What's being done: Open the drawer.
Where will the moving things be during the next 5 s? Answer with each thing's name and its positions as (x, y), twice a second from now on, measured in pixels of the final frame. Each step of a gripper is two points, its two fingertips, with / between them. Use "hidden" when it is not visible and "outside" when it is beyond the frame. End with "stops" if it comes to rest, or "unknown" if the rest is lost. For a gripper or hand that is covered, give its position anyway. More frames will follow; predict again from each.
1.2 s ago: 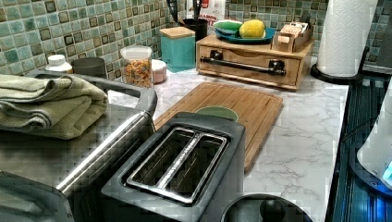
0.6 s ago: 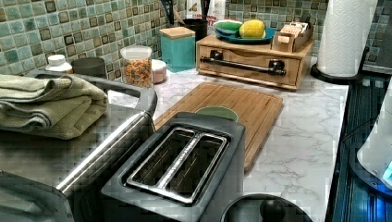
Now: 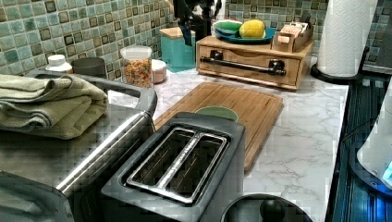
wooden drawer with black handle: (251, 62) (251, 62) (251, 62) (251, 62) (251, 62) (251, 62) (251, 62) (251, 62) (251, 62) (249, 64) (244, 68)
black robot gripper: (189, 45)/(208, 36) (204, 57)/(219, 45) (219, 59)/(228, 45) (224, 47)/(237, 37) (225, 47)/(238, 37) (224, 51)/(237, 40) (226, 62)/(239, 51) (229, 73)/(241, 62) (231, 85)/(243, 73) (224, 87)/(239, 76) (213, 93)/(231, 83)

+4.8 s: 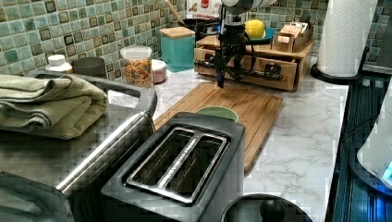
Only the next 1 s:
wooden drawer with black handle: (247, 65) (239, 73) (233, 78)
black robot gripper: (220, 88)/(238, 78) (202, 100)/(222, 91) (195, 111)/(217, 102)

